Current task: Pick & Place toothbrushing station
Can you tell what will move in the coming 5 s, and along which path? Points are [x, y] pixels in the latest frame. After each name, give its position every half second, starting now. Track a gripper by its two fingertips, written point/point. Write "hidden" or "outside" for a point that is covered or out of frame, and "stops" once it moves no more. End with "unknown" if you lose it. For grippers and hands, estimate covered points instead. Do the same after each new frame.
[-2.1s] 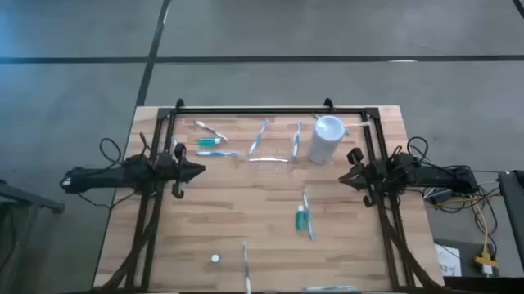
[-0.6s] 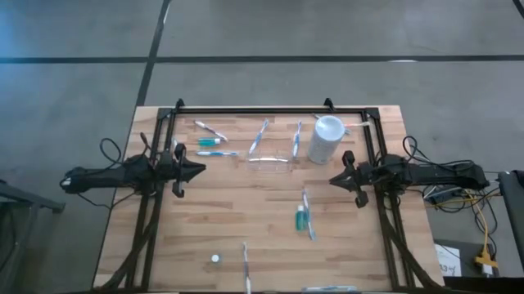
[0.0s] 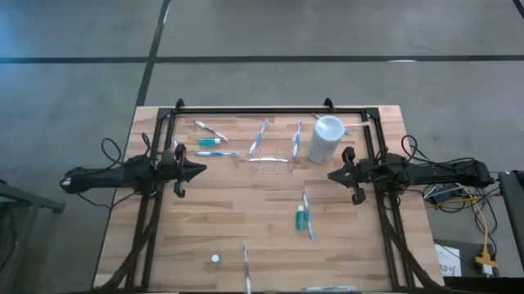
robot's left gripper: [209, 169]/[209, 169] [204, 154]/[204, 155] [208, 161]/[208, 162] [211, 188]/[213, 193] [214, 224]/[219, 237] [212, 240]/[221, 252] [211, 255]/[221, 267] [212, 256]/[221, 268] [211, 253]/[220, 265] stops

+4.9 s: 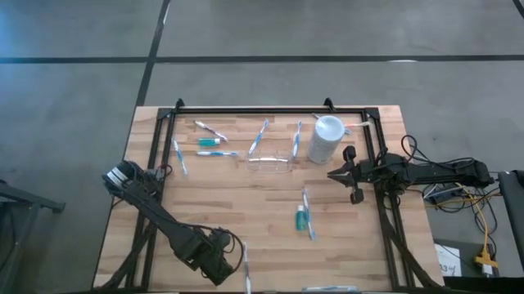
small teal mouthwash bottle: hidden hidden hidden [208, 189] [205, 190] [216, 177] [241, 148] [262, 139] [265, 144] [265, 151] [265, 152]
robot's left gripper: [212, 255]/[218, 263] [214, 257]/[217, 262] [211, 227]/[213, 232] [202, 186]/[203, 192] [196, 189]/[196, 194] [208, 184]/[208, 189] [235, 139]/[236, 144] [258, 130]/[259, 136] [263, 138]/[262, 144] [263, 145]/[262, 150] [266, 149]/[265, 153]

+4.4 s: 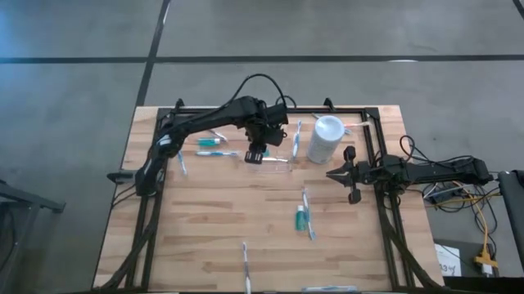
robot's left gripper: [263, 144]/[262, 149] [266, 148]/[265, 153] [264, 151]/[263, 155] [265, 151]/[265, 155] [266, 150]/[265, 157] [268, 147]/[267, 155] [250, 142]/[248, 148] [214, 146]/[214, 147] [214, 155]/[214, 155] [212, 152]/[212, 152] [197, 128]/[198, 129]

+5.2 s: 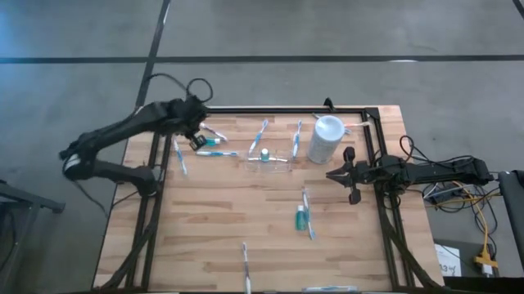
small teal mouthwash bottle: [209, 142] [209, 142] [209, 142] [209, 141] [210, 139] [210, 137] [217, 135] [229, 157] [238, 190] [244, 200] [247, 208]
robot's left gripper: [193, 125]/[194, 126] [209, 135]/[210, 143] [207, 133]/[208, 143] [204, 137]/[205, 146] [205, 140]/[205, 144] [205, 138]/[206, 141] [212, 134]/[213, 137] [229, 161]/[230, 164] [239, 194]/[237, 198] [242, 203]/[241, 207] [242, 211]/[241, 214]
robot's right gripper: [326, 176]/[325, 175] [325, 178]/[325, 176] [325, 178]/[325, 177] [325, 178]/[325, 177] [325, 178]/[325, 176] [325, 178]/[325, 176] [325, 178]/[325, 176] [330, 171]/[330, 170] [305, 193]/[304, 185] [280, 216]/[273, 203] [264, 220]/[256, 207]

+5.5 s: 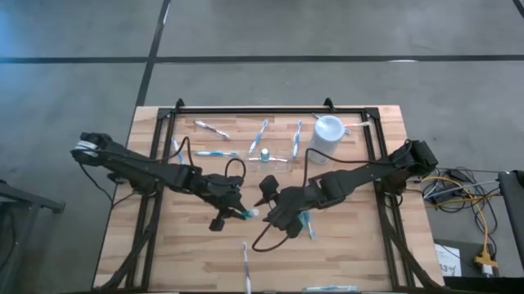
small teal mouthwash bottle: [249, 214] [252, 215] [255, 215] [258, 216] [263, 216] [278, 208] [308, 189] [330, 179] [334, 177] [327, 167] [302, 150]
robot's left gripper: [248, 215]/[247, 218] [253, 217]/[252, 220] [253, 217]/[252, 220] [253, 217]/[252, 220] [253, 212]/[249, 223] [224, 193]/[223, 204] [209, 175]/[210, 176] stops
robot's right gripper: [263, 220]/[255, 207] [263, 220]/[255, 208] [261, 219]/[256, 211] [260, 218]/[257, 214] [264, 220]/[261, 215] [283, 214]/[280, 209] [322, 184]/[321, 178] [339, 182]/[338, 177] [343, 182]/[342, 177] [336, 172]/[336, 167] [307, 148]/[308, 143]

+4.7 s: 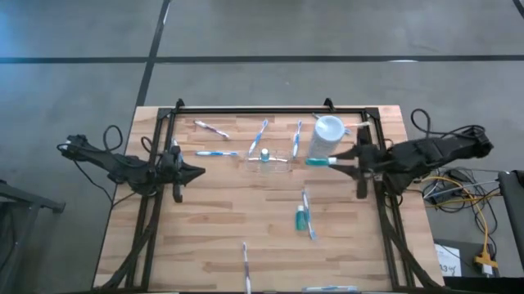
small teal mouthwash bottle: [320, 162] [291, 142] hidden hidden hidden hidden hidden hidden hidden hidden [269, 161]
robot's right gripper: [327, 163]/[327, 158] [291, 147]/[292, 142] [268, 159]/[267, 154] [265, 154]/[265, 150] [264, 155]/[264, 151] [265, 159]/[265, 155] [265, 161]/[264, 158] [264, 162]/[264, 158] [264, 164]/[264, 159] [265, 165]/[264, 157] [264, 154]/[264, 145]

